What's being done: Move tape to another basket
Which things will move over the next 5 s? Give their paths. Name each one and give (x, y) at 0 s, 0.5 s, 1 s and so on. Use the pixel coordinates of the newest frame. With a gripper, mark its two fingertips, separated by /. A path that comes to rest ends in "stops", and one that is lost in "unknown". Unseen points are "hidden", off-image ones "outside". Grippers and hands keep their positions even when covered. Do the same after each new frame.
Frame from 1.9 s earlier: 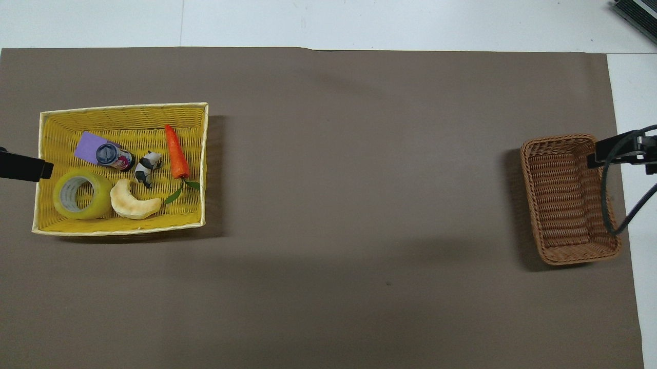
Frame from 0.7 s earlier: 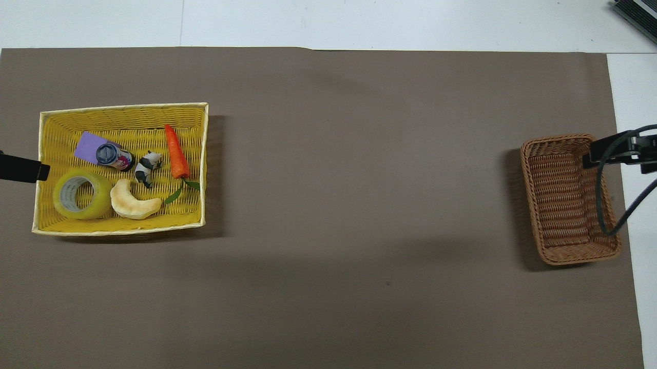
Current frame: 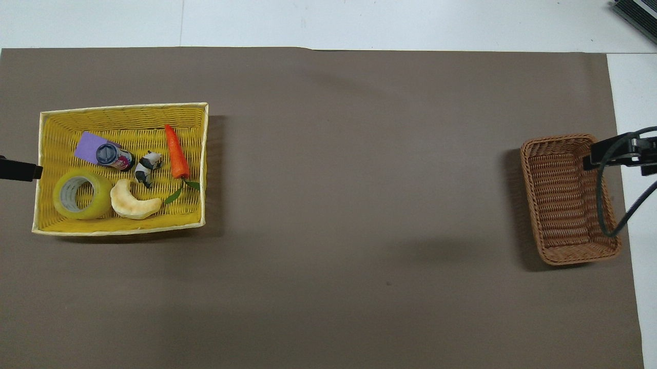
yellow tape roll: (82, 194) (82, 194) (82, 194) (82, 194) (85, 195) (77, 175) (124, 159) (198, 149) (269, 149) (307, 152) (327, 156)
robot's left gripper: (33, 171)/outside (42, 192)/outside (61, 194)/(21, 186) (80, 196)/(44, 188) (72, 193)/(62, 191) (56, 170)/(47, 168) (93, 154)/(83, 152) (178, 147)/(168, 146) (264, 151)/(256, 151) (289, 152)/(281, 153) (311, 158)/(302, 160)
robot's right gripper: (643, 168)/(589, 163) (642, 172)/(588, 167) (641, 174)/(587, 169) (639, 178)/(585, 173) (637, 179)/(583, 176) (601, 181)/(555, 177) (520, 180)/(488, 178) (471, 168)/(444, 164) (409, 158)/(378, 156) (379, 158)/(347, 156) (368, 155)/(335, 151)

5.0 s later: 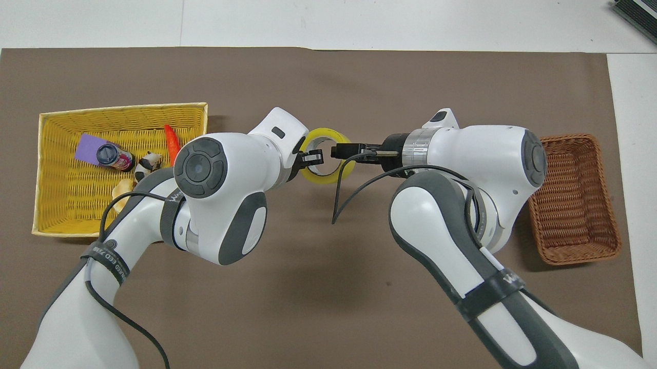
yellow tape roll: (326, 156) (337, 162) (337, 163) (333, 162) (332, 167) (361, 178) (407, 185) (472, 182) (540, 183) (573, 198) (576, 208)
robot's left gripper: (309, 157)/(301, 159) (319, 163)/(311, 165) (319, 163)/(311, 164) (322, 155)/(305, 158) (326, 151)/(287, 157) (249, 139)/(206, 138) (167, 137)/(117, 127) (93, 136)/(34, 122) (72, 140)/(13, 126) (56, 147)/outside (53, 166)/outside
robot's right gripper: (368, 155)/(335, 152) (367, 152)/(336, 148) (360, 157)/(341, 155) (354, 167)/(340, 166) (348, 170)/(345, 170) (379, 184)/(376, 183) (419, 190)/(415, 189) (482, 184)/(478, 184) (563, 185)/(559, 185) (605, 197)/(599, 197) (615, 201)/(581, 200)

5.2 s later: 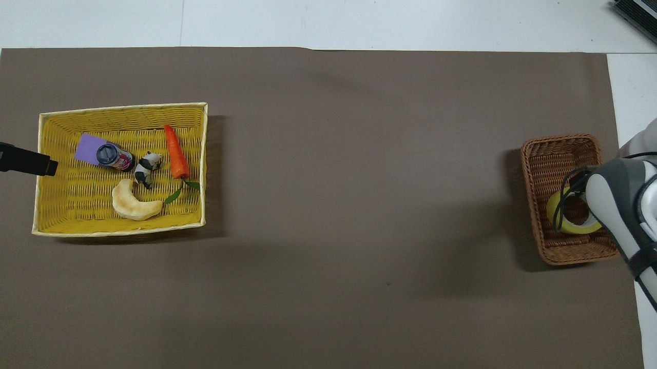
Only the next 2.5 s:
robot's right gripper: (626, 192)/(580, 191) (623, 147)/(573, 146) (633, 141)/(578, 140) (652, 166)/(591, 167) (656, 167)/(596, 168) (653, 174)/(593, 175)

